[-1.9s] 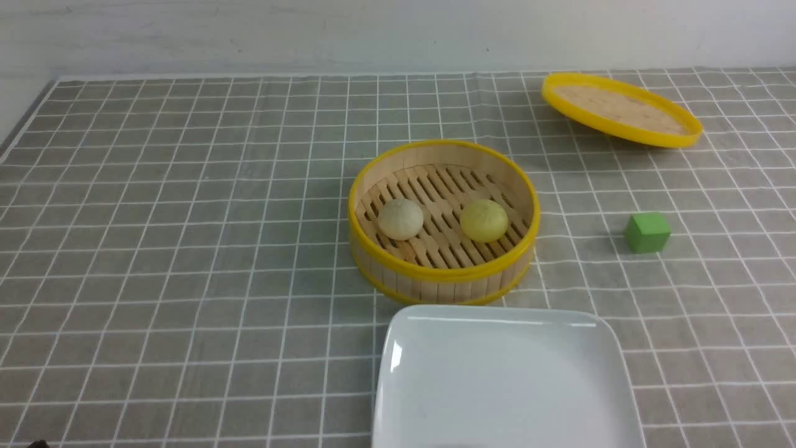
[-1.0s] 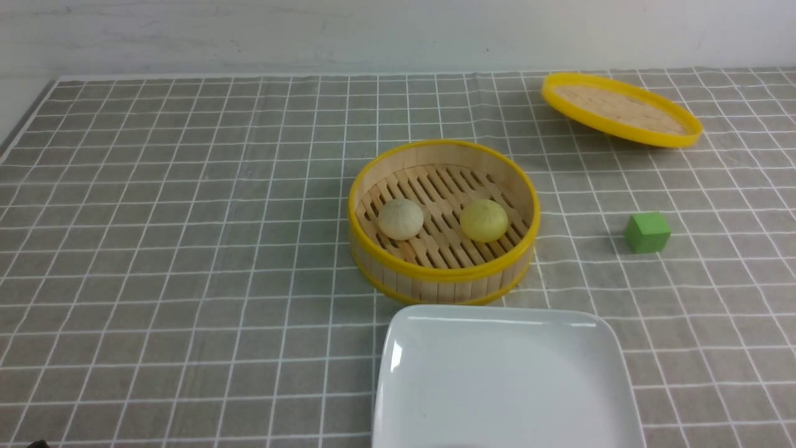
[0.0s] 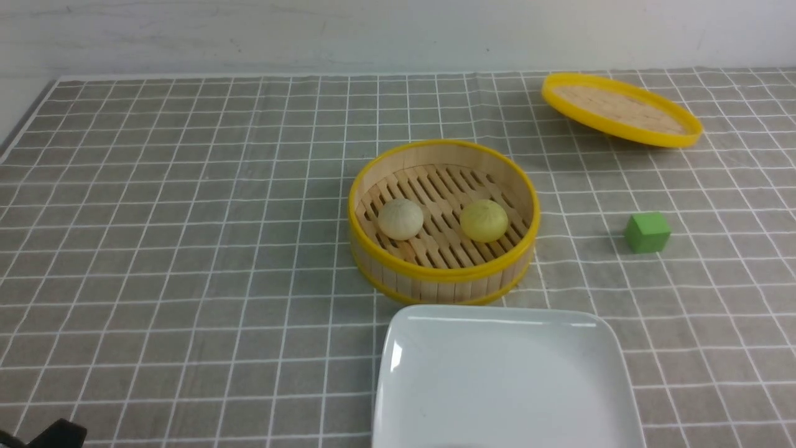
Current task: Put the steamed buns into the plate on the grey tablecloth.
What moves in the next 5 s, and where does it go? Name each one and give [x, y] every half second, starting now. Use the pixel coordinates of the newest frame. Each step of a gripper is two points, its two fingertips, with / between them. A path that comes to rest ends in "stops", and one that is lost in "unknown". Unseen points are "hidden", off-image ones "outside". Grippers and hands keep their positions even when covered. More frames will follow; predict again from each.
yellow steamed bun: [484, 220] [484, 220] [484, 220] [483, 221] [483, 223] [489, 242] [523, 334] [551, 406] [557, 399] stops
robot's left gripper: outside/[67, 432] [58, 444]/[63, 423] [21, 399]/[21, 398] outside outside/[99, 438] outside/[102, 444] outside/[101, 445] [139, 388]/[168, 375] [195, 253]/[230, 238] [358, 190]/[398, 187] [373, 197]/[409, 197]
robot's right gripper: outside outside outside [609, 264]/[622, 268] [456, 189]/[483, 182] [472, 187]/[476, 186] [568, 205]/[571, 204] [513, 370]/[536, 363] [677, 301]/[677, 301] [771, 378]/[771, 378] [740, 351]/[741, 351]

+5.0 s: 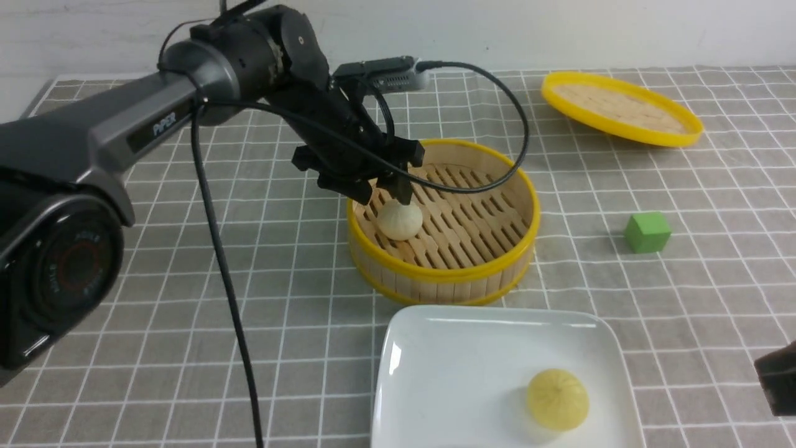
white steamed bun: [400, 219] [393, 182] [388, 173] [476, 396] [467, 400] [461, 398] stops
robot's left gripper: [373, 197]/[409, 197] [401, 204]/[404, 204] [395, 162]/[397, 163] [476, 371]/[484, 374] [456, 343]/[500, 357] [435, 271]/[435, 271] [431, 277]/[431, 277] [431, 277]/[432, 277] [427, 262]/[429, 263] [311, 192]/[313, 193] [191, 283]/[193, 283]
robot's right gripper: [740, 351]/[741, 351] [726, 332]/[727, 332] outside outside outside outside outside outside outside outside outside

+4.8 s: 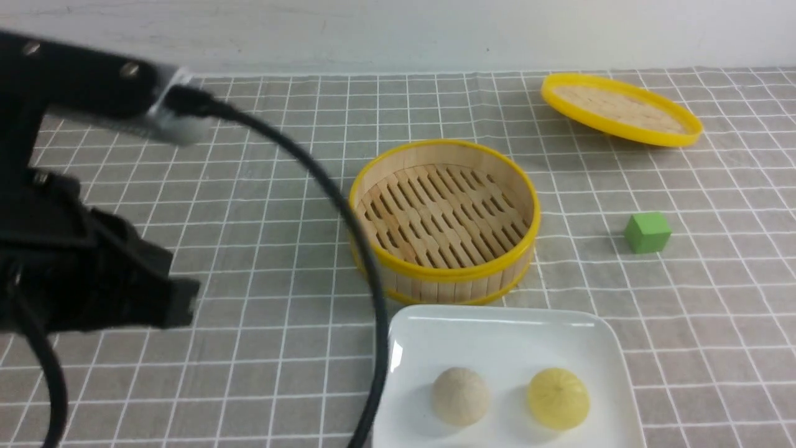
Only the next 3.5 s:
robot's left gripper: [161, 258]/[164, 259] [215, 322]/[218, 322] [183, 334]/[189, 334] [3, 430]/[11, 429] outside outside outside outside

